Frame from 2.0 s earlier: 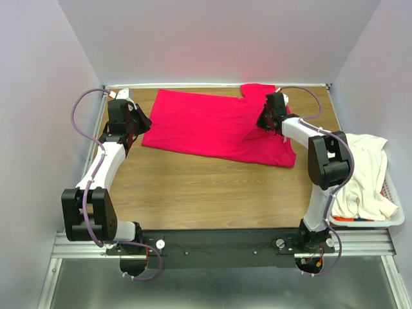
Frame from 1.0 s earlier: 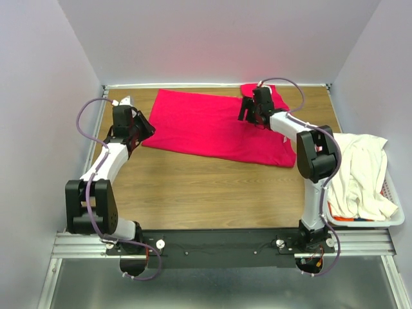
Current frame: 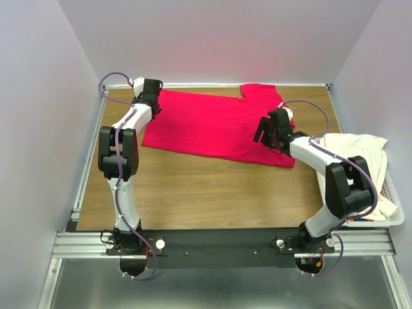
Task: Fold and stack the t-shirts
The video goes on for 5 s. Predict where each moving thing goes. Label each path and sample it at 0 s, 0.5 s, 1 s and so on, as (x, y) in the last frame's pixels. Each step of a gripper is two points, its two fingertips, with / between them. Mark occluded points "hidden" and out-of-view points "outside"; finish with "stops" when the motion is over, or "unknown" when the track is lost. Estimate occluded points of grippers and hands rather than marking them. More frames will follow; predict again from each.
robot's left gripper: (147, 114)/(150, 112) (149, 119)/(154, 118) (152, 123)/(156, 122) (155, 123)/(155, 123) (154, 122)/(154, 122) (153, 122)/(153, 122) (153, 122)/(153, 122) (154, 122)/(154, 122) (153, 121)/(153, 121) (151, 121)/(151, 121) (148, 120)/(148, 120)
robot's right gripper: (255, 138)/(270, 143) (256, 140)/(271, 145) (256, 141)/(271, 146) (256, 141)/(271, 146) (254, 137)/(269, 141) (249, 129)/(259, 132) (245, 120)/(253, 122) (245, 123)/(249, 124) (248, 123)/(248, 123) (253, 115)/(253, 115) (256, 116)/(256, 116)

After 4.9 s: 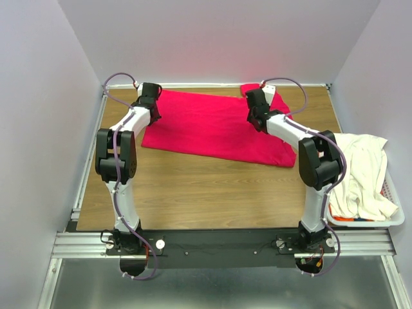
red t-shirt: (223, 127) (222, 126) (222, 126) (222, 126) (222, 126) (219, 131) (216, 142) (216, 147) stops
robot's left gripper: (149, 120)/(149, 120) (147, 120)/(147, 120) (147, 119)/(147, 119) (139, 119)/(147, 116) (161, 136)/(161, 136) (155, 147)/(155, 147) (144, 164)/(144, 164) (144, 140)/(144, 140) (151, 119)/(151, 119) (154, 127)/(155, 127) (155, 127)/(155, 127)
robot's right gripper: (256, 117)/(256, 117) (258, 115)/(258, 115) (254, 114)/(255, 114) (248, 113)/(265, 116) (252, 134)/(269, 139) (250, 143)/(266, 148) (249, 161)/(265, 167) (269, 139)/(280, 144) (269, 145)/(276, 148) (269, 146)/(274, 148) (271, 146)/(271, 146)

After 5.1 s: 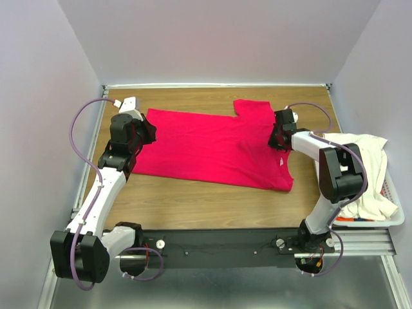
robot's left gripper: (155, 127)/(155, 127) (155, 128)/(155, 127) (155, 128)/(156, 128) (170, 141)/(171, 141) (167, 157)/(168, 157) (163, 168)/(164, 167) (159, 172)/(160, 171) (138, 108)/(146, 103) (141, 106)/(147, 104) (142, 112)/(147, 111) (143, 117)/(148, 116)
robot's right gripper: (272, 145)/(272, 145) (274, 135)/(274, 135) (270, 133)/(280, 137) (245, 142)/(259, 145) (245, 159)/(258, 162) (242, 161)/(257, 165) (242, 168)/(257, 171) (257, 105)/(271, 111) (263, 99)/(275, 104) (262, 101)/(273, 106) (260, 106)/(272, 110)

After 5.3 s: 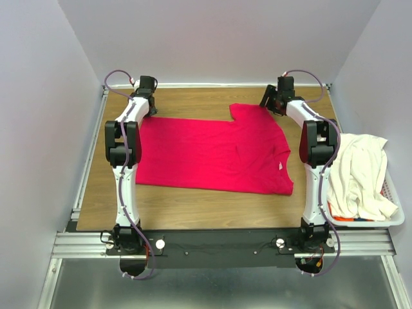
red t-shirt: (213, 153) (213, 153) (213, 153) (213, 153) (213, 153) (213, 147) (212, 144) (210, 145) (207, 149) (206, 153) (206, 155)
robot's left gripper: (144, 117)/(148, 115) (142, 116)/(147, 115) (145, 117)/(145, 117) (145, 116)/(145, 116) (146, 116)/(146, 116) (144, 109)/(144, 109) (140, 106)/(140, 106) (138, 105)/(138, 105) (134, 110)/(134, 110) (133, 117)/(133, 117) (135, 127)/(135, 127)
robot's right gripper: (260, 106)/(272, 110) (260, 105)/(271, 110) (260, 106)/(271, 110) (258, 103)/(266, 106) (261, 107)/(261, 107) (264, 96)/(264, 96) (266, 93)/(266, 93) (272, 104)/(272, 104) (275, 119)/(275, 119) (276, 131)/(276, 131) (275, 142)/(275, 142)

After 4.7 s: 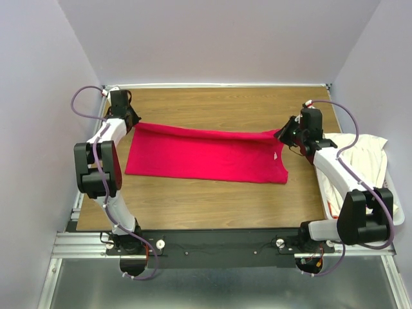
robot's left gripper: (134, 120)/(134, 120) (136, 131)/(136, 131) (136, 133)/(136, 133) (135, 133)/(135, 133) (132, 133)/(138, 128) (164, 123)/(171, 121) (165, 122)/(172, 120) (167, 123)/(174, 121) (169, 124)/(176, 123) stops
robot's right gripper: (276, 135)/(276, 135) (275, 147)/(275, 147) (275, 158)/(275, 158) (274, 159)/(275, 159) (270, 153)/(277, 158) (257, 140)/(263, 143) (253, 145)/(253, 145) (247, 155)/(248, 155) (242, 164)/(250, 165) (242, 156)/(247, 156) (248, 171)/(252, 171)

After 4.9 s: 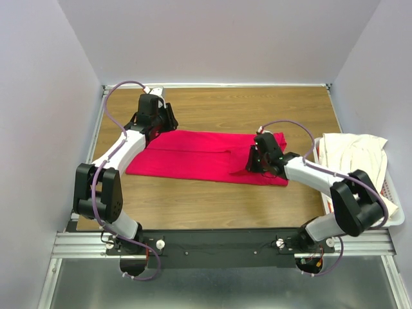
red t-shirt: (207, 156) (207, 156) (207, 156) (210, 153) (224, 157) (229, 158) (229, 157) (234, 152) (238, 149) stops
robot's left gripper: (171, 124)/(178, 123) (171, 124)/(178, 123) (169, 143)/(174, 142) (179, 165)/(183, 164) (221, 175)/(225, 175) (225, 153)/(232, 155) (211, 167)/(215, 168) (222, 174)/(227, 175) (232, 173)/(238, 175) (217, 163)/(224, 165) (207, 195)/(214, 196)
robot's right gripper: (246, 167)/(250, 167) (252, 169)/(256, 170) (257, 162)/(262, 163) (265, 148)/(270, 151) (244, 105)/(253, 107) (244, 97)/(259, 100) (258, 121)/(264, 122) (250, 112)/(256, 113) (237, 106)/(250, 107) (255, 110)/(268, 114) (262, 177)/(271, 181)

